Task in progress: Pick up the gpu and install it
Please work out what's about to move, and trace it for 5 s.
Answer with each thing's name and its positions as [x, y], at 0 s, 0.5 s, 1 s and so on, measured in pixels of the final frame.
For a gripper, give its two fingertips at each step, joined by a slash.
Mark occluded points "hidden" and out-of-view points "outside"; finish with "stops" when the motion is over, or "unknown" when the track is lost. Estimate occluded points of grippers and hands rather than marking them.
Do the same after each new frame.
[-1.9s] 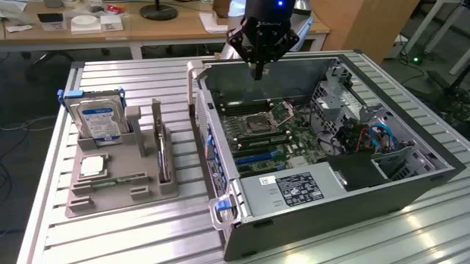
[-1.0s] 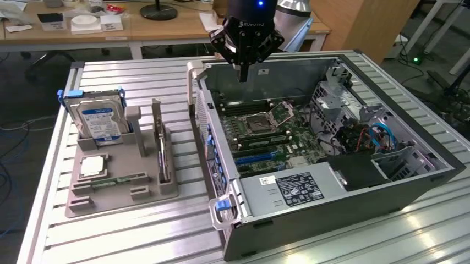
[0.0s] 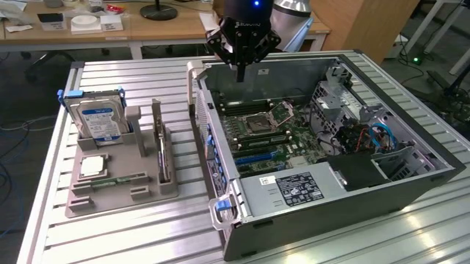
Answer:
gripper: [238, 80]/[238, 80] [235, 80]/[235, 80] [232, 80]/[231, 80] [228, 81]/[228, 81] [225, 81]/[225, 81] [222, 81]/[222, 81] [220, 82]/[220, 82] [218, 82]/[218, 82] [216, 82]/[215, 82] [213, 83]/[213, 83] [212, 83]/[211, 83]

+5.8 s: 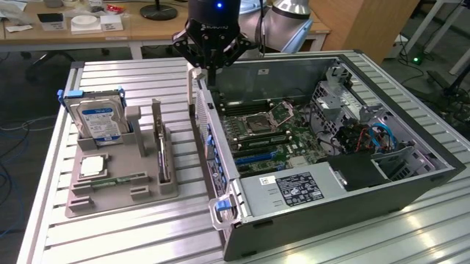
gripper: [210, 84]/[210, 84] [209, 84]/[209, 84] [208, 84]/[208, 84] [207, 84]/[206, 84] [205, 85]/[205, 85] [203, 85]/[203, 85] [201, 86]/[201, 86] [198, 87]/[198, 87] [191, 88]/[191, 88] [184, 89]/[184, 89] [180, 90]/[180, 90]

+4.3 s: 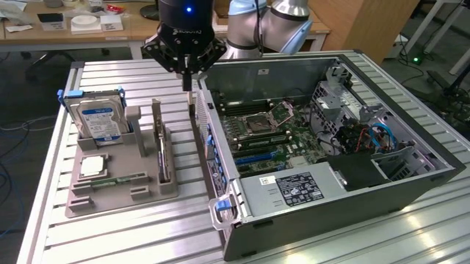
gripper: [187, 89]/[187, 89] [181, 90]/[181, 90] [179, 90]/[179, 90] [176, 91]/[176, 91] [173, 92]/[173, 92] [168, 92]/[168, 92] [163, 94]/[163, 94] [159, 95]/[159, 95] [155, 97]/[154, 97] [150, 97]/[150, 97] [149, 98]/[149, 98]

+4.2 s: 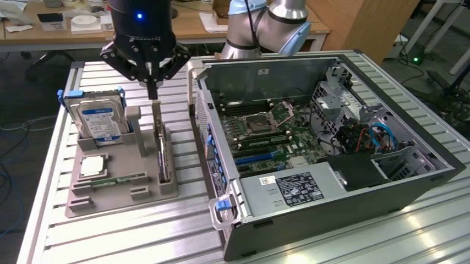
gripper: [153, 97]/[153, 97] [149, 98]/[149, 98] [149, 98]/[149, 98] [149, 98]/[149, 98] [150, 98]/[148, 98] [157, 97]/[141, 98] [160, 98]/[137, 99] [161, 100]/[138, 102] [162, 102]/[140, 104] [163, 103]/[140, 106] [163, 106]/[141, 109]

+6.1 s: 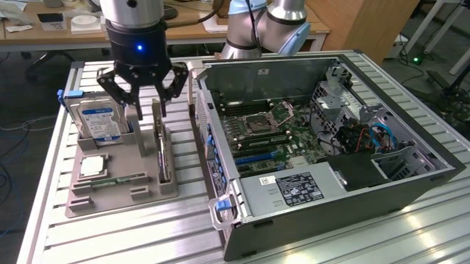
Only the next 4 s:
gripper: [163, 115]/[141, 118] [163, 119]/[142, 122] [164, 123]/[143, 125] [166, 125]/[142, 129] [167, 129]/[143, 132] [168, 132]/[144, 135] [168, 135]/[145, 138] [169, 138]/[146, 141] [170, 141]/[147, 144]

